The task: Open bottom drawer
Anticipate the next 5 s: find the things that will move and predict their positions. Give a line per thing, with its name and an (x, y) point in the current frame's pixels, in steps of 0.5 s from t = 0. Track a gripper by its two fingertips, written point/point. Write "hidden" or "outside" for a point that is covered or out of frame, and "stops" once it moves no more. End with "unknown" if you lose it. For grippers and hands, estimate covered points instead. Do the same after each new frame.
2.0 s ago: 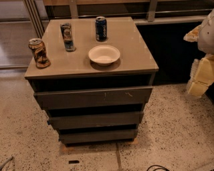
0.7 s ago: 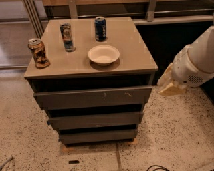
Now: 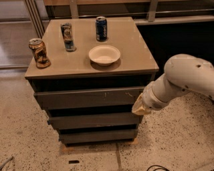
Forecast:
robot gripper with yellow fingers: (133, 108)/(132, 112) (133, 110)/(132, 115) (131, 115)/(130, 119) (128, 129)/(127, 133) (125, 143)/(124, 147) (124, 147)/(124, 151) (124, 148)/(124, 151) (122, 148)/(123, 154) (120, 143)/(121, 155) (121, 136)/(121, 157) (121, 129)/(121, 159)

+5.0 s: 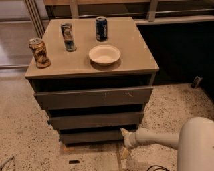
robot gripper with yellow fingers: (121, 129)/(121, 159) (120, 127)/(120, 156) (119, 126)/(118, 152) (118, 125)/(117, 149) (119, 126)/(118, 151) (119, 127)/(119, 153) (119, 128)/(118, 153) (119, 128)/(118, 154) (120, 129)/(119, 154) (120, 130)/(119, 156) (121, 132)/(120, 158)

